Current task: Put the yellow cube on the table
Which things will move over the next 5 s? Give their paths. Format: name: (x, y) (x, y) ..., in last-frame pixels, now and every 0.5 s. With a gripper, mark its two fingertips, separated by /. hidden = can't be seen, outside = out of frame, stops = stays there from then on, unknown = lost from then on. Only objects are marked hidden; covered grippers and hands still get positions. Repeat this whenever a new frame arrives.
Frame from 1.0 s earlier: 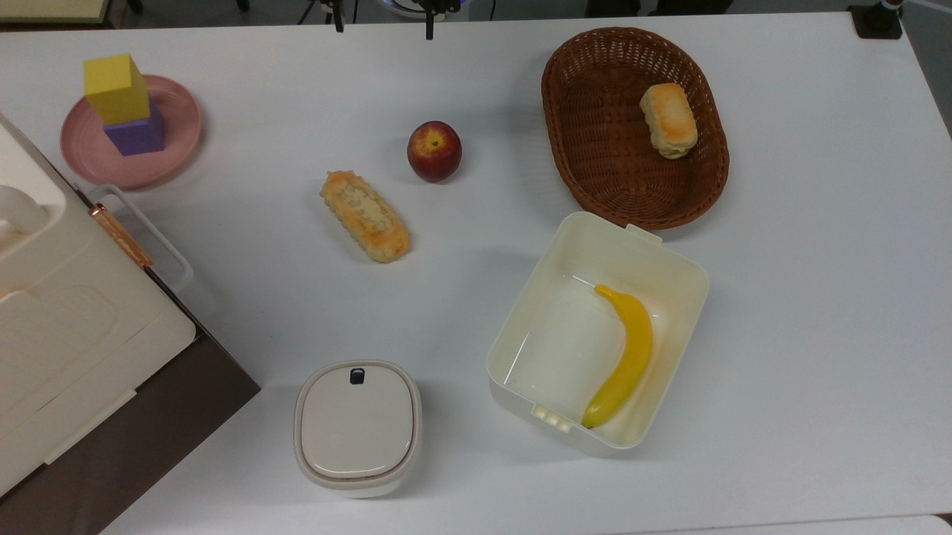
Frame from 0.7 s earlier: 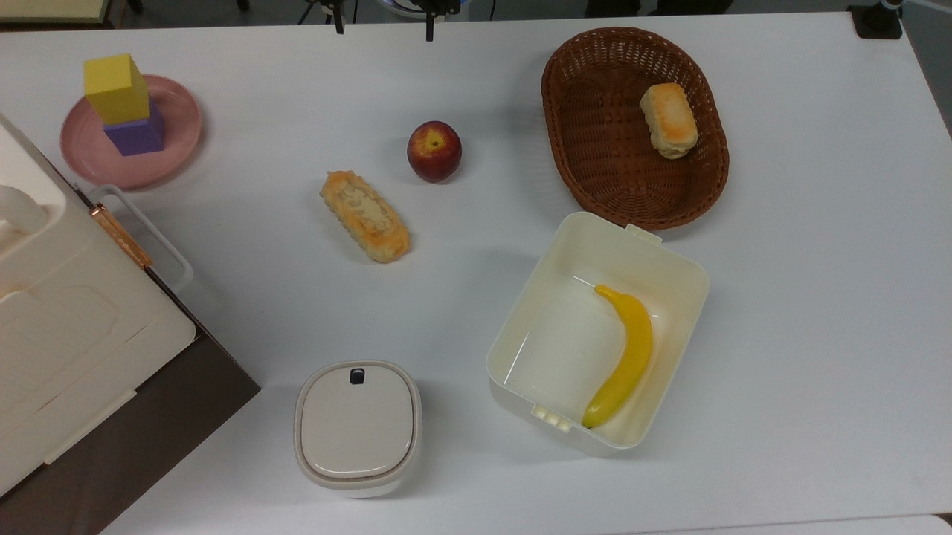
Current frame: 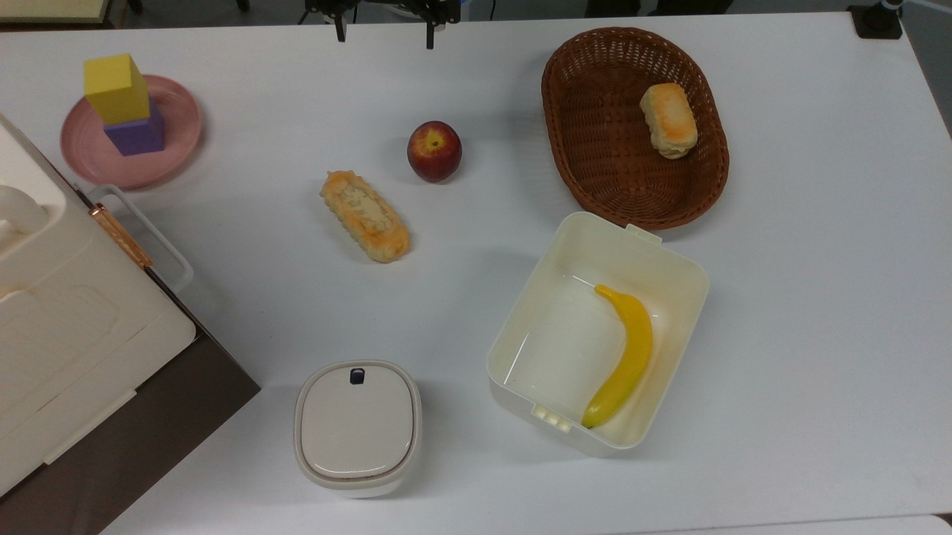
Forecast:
yellow cube: (116, 89) (116, 89) (116, 89) (116, 89) (116, 89) (116, 89) (116, 89) (116, 89) (116, 89) (113, 89) (143, 98)
gripper: (346, 35)/(426, 41) (348, 37)/(428, 44) (347, 64)/(423, 57) (329, 143)/(397, 129) (321, 166)/(387, 152) (226, 137)/(296, 133) (99, 82)/(171, 75) (58, 69)/(131, 64) (70, 79)/(139, 73) (91, 92)/(139, 87) (107, 83)/(151, 77)

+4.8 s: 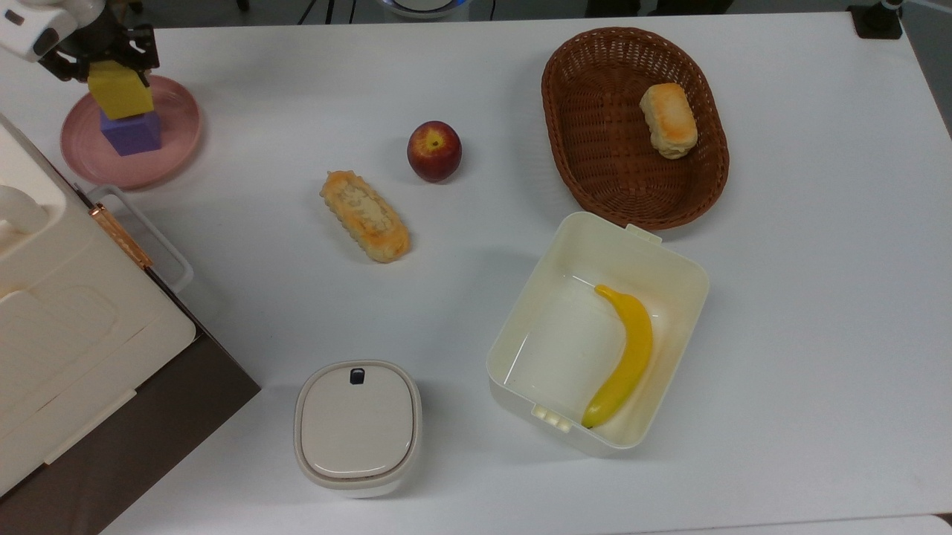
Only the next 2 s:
yellow cube: (119, 85) (186, 121) (292, 168) stops
gripper: (101, 87)/(144, 82) (163, 116)/(208, 113) (204, 143)/(275, 143) (323, 152)/(396, 158) (348, 94)/(425, 105)

